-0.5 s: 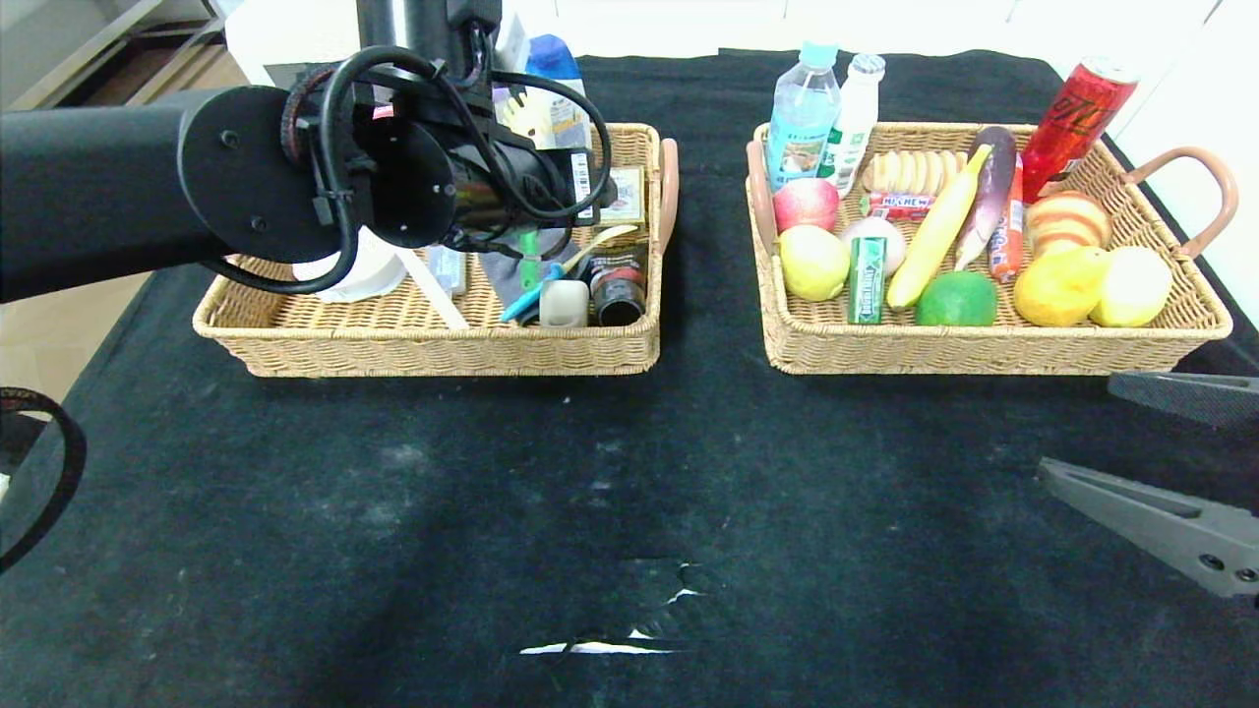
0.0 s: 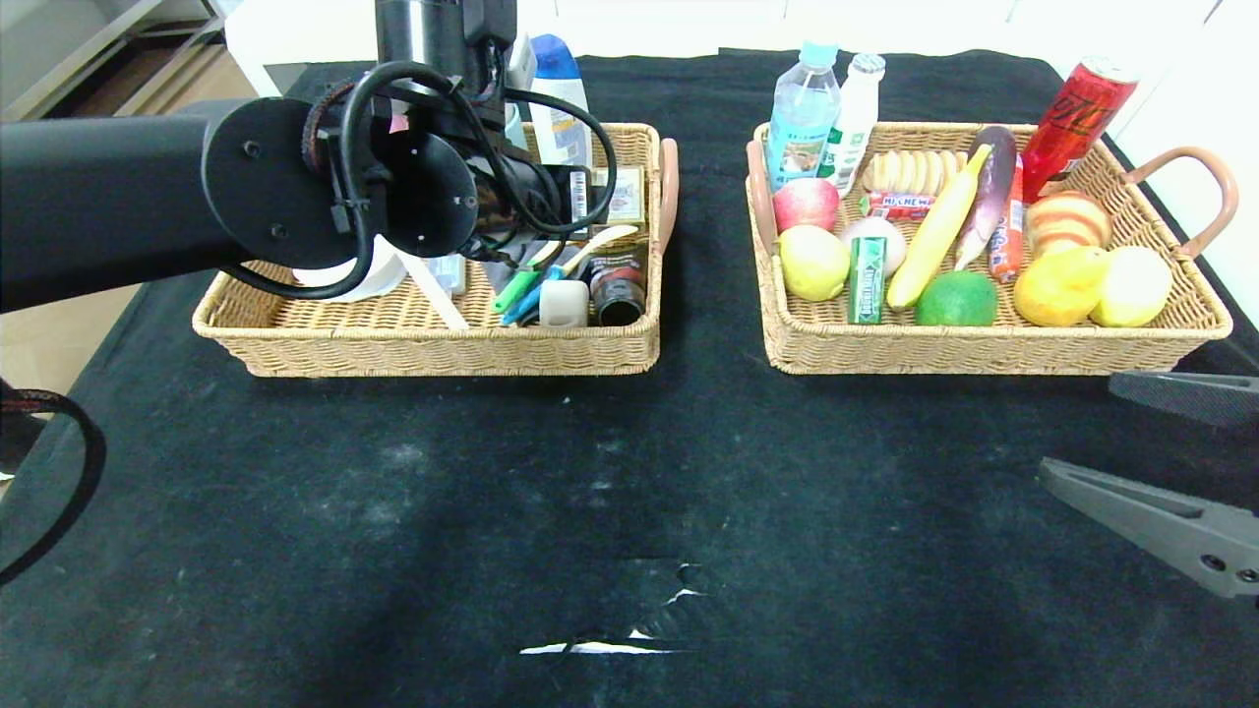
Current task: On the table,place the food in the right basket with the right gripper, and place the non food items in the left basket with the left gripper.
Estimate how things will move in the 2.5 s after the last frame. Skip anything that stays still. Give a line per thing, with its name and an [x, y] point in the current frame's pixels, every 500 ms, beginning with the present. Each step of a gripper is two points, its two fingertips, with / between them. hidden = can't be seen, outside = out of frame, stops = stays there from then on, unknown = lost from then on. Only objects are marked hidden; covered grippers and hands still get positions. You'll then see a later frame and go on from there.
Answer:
robot's left gripper: [503, 197]/[601, 196] [494, 224]/[602, 227] [261, 277]/[411, 290] outside outside outside
robot's right gripper: [1048, 464]/[1116, 381] [1067, 466]/[1135, 382] outside outside outside outside

